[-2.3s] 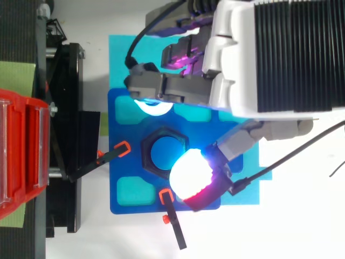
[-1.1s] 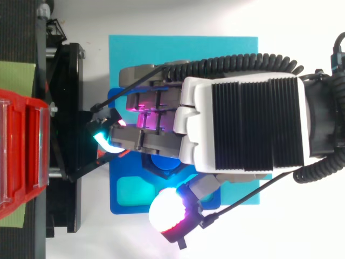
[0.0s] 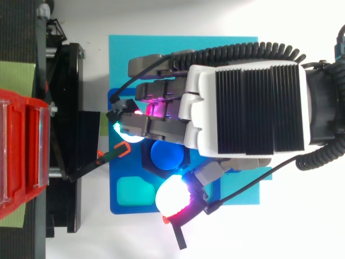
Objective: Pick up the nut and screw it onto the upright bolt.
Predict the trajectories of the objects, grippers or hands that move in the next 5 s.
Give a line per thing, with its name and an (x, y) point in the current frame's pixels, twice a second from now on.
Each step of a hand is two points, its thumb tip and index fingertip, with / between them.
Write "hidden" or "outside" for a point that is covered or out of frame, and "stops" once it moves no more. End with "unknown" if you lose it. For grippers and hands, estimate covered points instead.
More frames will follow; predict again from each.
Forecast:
robot hand: (169, 196)/(130, 133) (171, 187)/(141, 128) (177, 172)/(159, 120) (188, 144)/(175, 91) (184, 165)/(137, 92) (177, 201)/(113, 123) (177, 218)/(110, 140) (178, 228)/(112, 151) (178, 228)/(121, 153) (178, 222)/(128, 152) (179, 209)/(134, 143)

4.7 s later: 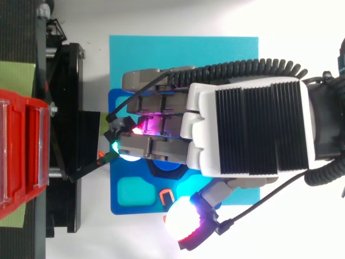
robot hand: (178, 219)/(129, 152) (179, 203)/(138, 138) (177, 193)/(133, 125) (176, 183)/(128, 112) (174, 173)/(123, 99) (173, 187)/(123, 115) (173, 201)/(122, 130) (173, 208)/(126, 138) (176, 202)/(133, 135) (179, 195)/(142, 130) (182, 185)/(150, 122)

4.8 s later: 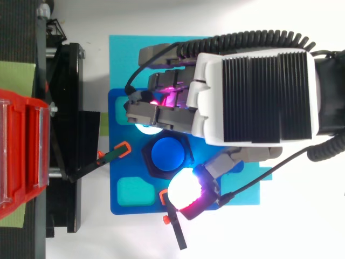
robot hand: (181, 188)/(150, 126) (184, 179)/(151, 115) (187, 170)/(151, 105) (181, 193)/(117, 120) (181, 211)/(119, 141) (183, 206)/(126, 139) (185, 201)/(133, 137) (187, 192)/(143, 131) (189, 180)/(154, 123) (189, 174)/(157, 119) (184, 186)/(127, 117)

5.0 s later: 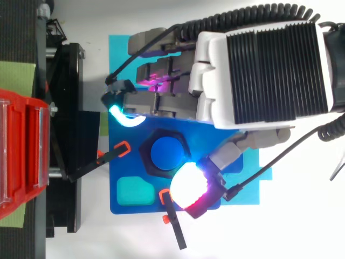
robot hand: (184, 186)/(127, 117) (170, 215)/(100, 142) (174, 214)/(109, 143) (177, 213)/(118, 145) (180, 212)/(127, 146) (182, 202)/(132, 138) (184, 193)/(138, 130) (185, 185)/(147, 125) (185, 184)/(153, 123) (184, 186)/(152, 123) (179, 199)/(130, 129)

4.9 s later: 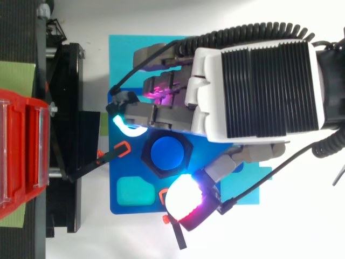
robot hand: (179, 198)/(130, 127) (178, 202)/(129, 134) (177, 206)/(128, 140) (177, 206)/(130, 144) (180, 192)/(137, 137) (182, 182)/(143, 130) (184, 177)/(143, 125) (185, 176)/(139, 119) (185, 175)/(133, 116) (200, 179)/(140, 114) (247, 162)/(182, 80)

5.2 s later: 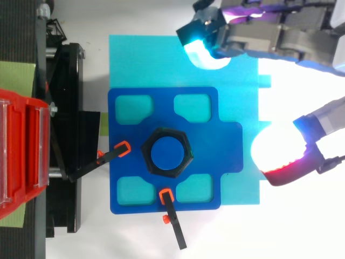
robot hand: (271, 149)/(206, 58) (296, 135)/(238, 37) (320, 122)/(270, 17) outside outside outside outside outside outside outside outside

